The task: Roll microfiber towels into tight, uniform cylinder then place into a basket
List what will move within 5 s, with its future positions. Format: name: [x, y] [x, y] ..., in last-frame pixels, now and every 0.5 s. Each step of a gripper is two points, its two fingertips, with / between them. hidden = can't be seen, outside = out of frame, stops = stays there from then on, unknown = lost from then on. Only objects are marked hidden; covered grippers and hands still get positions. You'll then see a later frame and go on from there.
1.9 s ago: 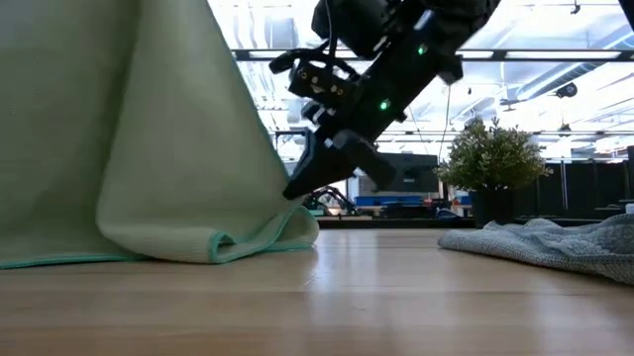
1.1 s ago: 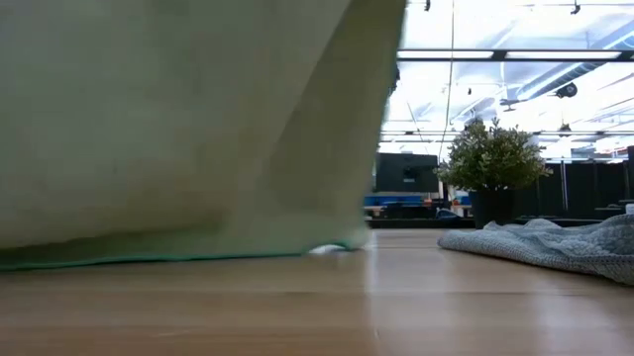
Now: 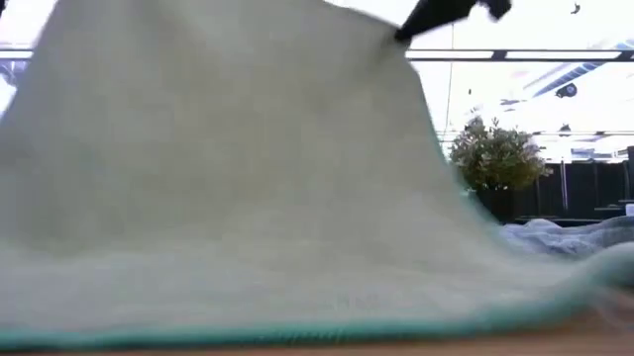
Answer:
green microfiber towel: [253, 188] [233, 206] [235, 222] [241, 222] [251, 210] [249, 213] [244, 221] [239, 228] [259, 231] [255, 228] [233, 227]
left gripper: outside [90, 65]/[96, 59] [51, 141]/[59, 135] [20, 178]/[30, 173] outside outside outside outside outside [49, 127]/[55, 122] [70, 124]/[76, 119]
right gripper: [398, 41]/[396, 35] [380, 135]/[377, 130] [406, 158]/[402, 151] [459, 160]/[453, 153] [496, 158]/[489, 151] [521, 186]/[513, 178] [542, 220]/[533, 213] [564, 254]/[554, 247] [561, 237]/[550, 230] [450, 182]/[443, 176] [369, 156]/[365, 151]

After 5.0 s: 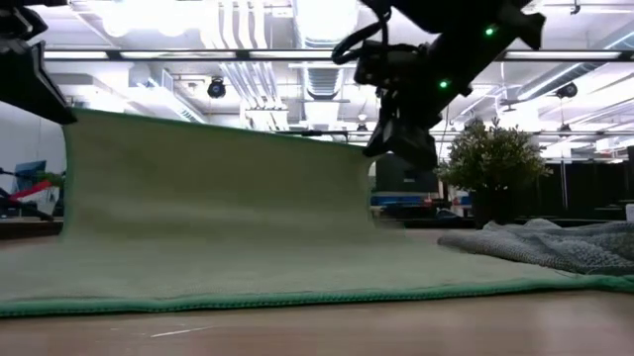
green microfiber towel: [233, 227] [233, 239] [245, 241] [249, 244] [247, 246] [258, 247] [263, 247] [282, 260] [276, 263] [270, 266] [267, 267]
left gripper: [70, 124]/[76, 119] [37, 157]/[45, 152] outside outside outside outside outside outside outside outside outside
right gripper: [369, 156]/[365, 151] [387, 175]/[382, 169] [460, 190]/[452, 182] [510, 220]/[501, 212] [528, 249]/[518, 240] [562, 246]/[550, 237] [565, 246]/[552, 237] [590, 253]/[578, 243] [596, 256]/[564, 245] [602, 258]/[551, 246] [615, 265]/[539, 244]

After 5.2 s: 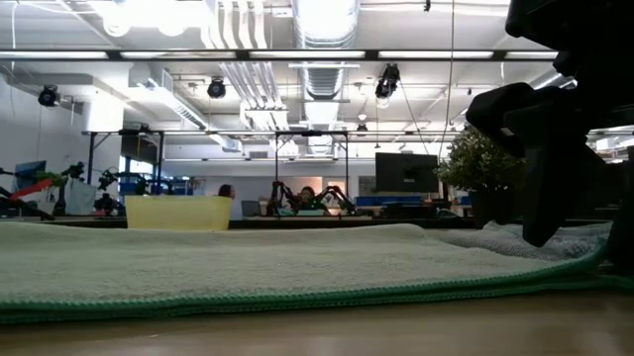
green microfiber towel: [267, 267] [263, 267] [263, 267] [263, 267] [255, 267] [216, 265] [177, 264] [154, 263] [152, 263] [141, 265] [127, 270]
right gripper: [622, 269]/[535, 243] [571, 234]/[507, 222] [513, 233]/[468, 221] [455, 232]/[429, 220] [404, 229]/[391, 218] [380, 223]/[361, 213] [356, 216]/[330, 208] [348, 190]/[327, 184] [349, 191]/[342, 186] [325, 242]/[319, 237] [329, 218]/[317, 212]

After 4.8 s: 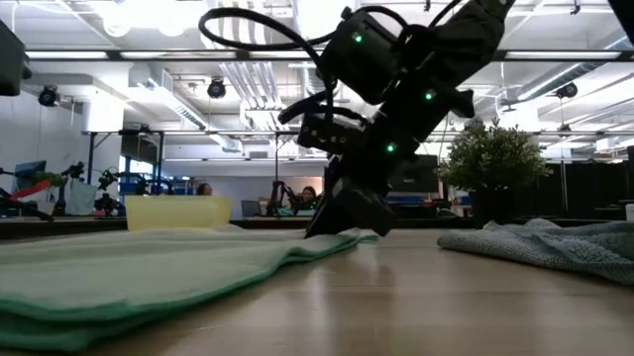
green microfiber towel: [129, 269] [123, 271] [119, 273] [119, 273] [125, 275] [139, 279] [156, 282] [173, 285] [179, 285] [178, 283] [185, 284]
right gripper: [311, 241]/[305, 236] [356, 184]/[335, 175] [387, 140]/[353, 124] [393, 153]/[343, 128] [415, 211]/[351, 174] [425, 247]/[351, 200] [429, 252]/[345, 196] [434, 256]/[339, 193] [431, 294]/[332, 226] [396, 332]/[299, 241] [393, 321]/[351, 256]

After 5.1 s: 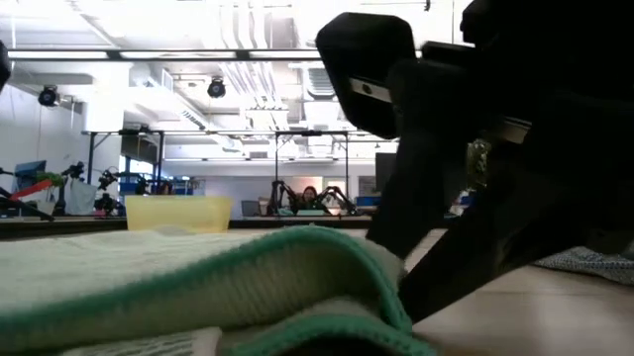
green microfiber towel: [188, 285] [193, 277] [190, 279] [187, 280] [183, 282] [176, 250] [179, 225] [187, 211] [194, 200] [210, 187] [239, 173]
right gripper: [400, 316]/[371, 262] [379, 285]/[369, 242] [380, 304]/[369, 252] [381, 322]/[369, 262] [381, 341]/[369, 272] [312, 234]/[316, 180] [294, 177]/[308, 130] [307, 155]/[323, 110] [319, 134]/[334, 91] [370, 124]/[382, 80] [481, 130]/[484, 82]

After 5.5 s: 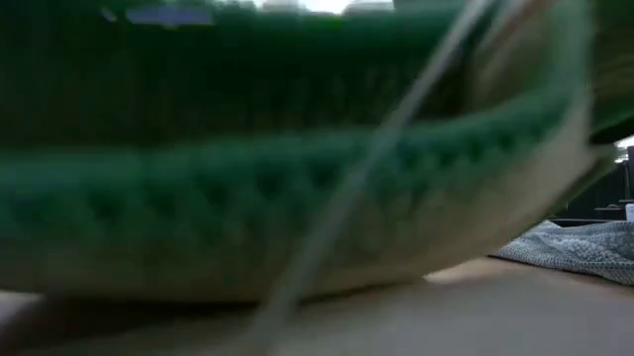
green microfiber towel: [267, 158] [237, 197] [220, 222] [227, 229] [229, 235] [235, 236] [241, 235] [243, 233] [244, 228] [245, 223] [246, 220]
left gripper: outside outside [60, 154]/[74, 124] [93, 169]/[111, 148] [109, 192]/[121, 174] [132, 194]/[142, 179] [142, 194]/[152, 179] [125, 207]/[139, 192] [126, 194]/[138, 179] [128, 182]/[137, 165] [129, 174]/[137, 157]
right gripper: [592, 136]/[586, 84] [457, 150]/[454, 113] [367, 163]/[367, 136] [344, 174]/[349, 150] [336, 197]/[343, 175] [332, 206]/[341, 185] [331, 210]/[341, 188] [337, 196]/[347, 173] [335, 189]/[346, 168] [333, 182]/[344, 163] [332, 178]/[344, 160]

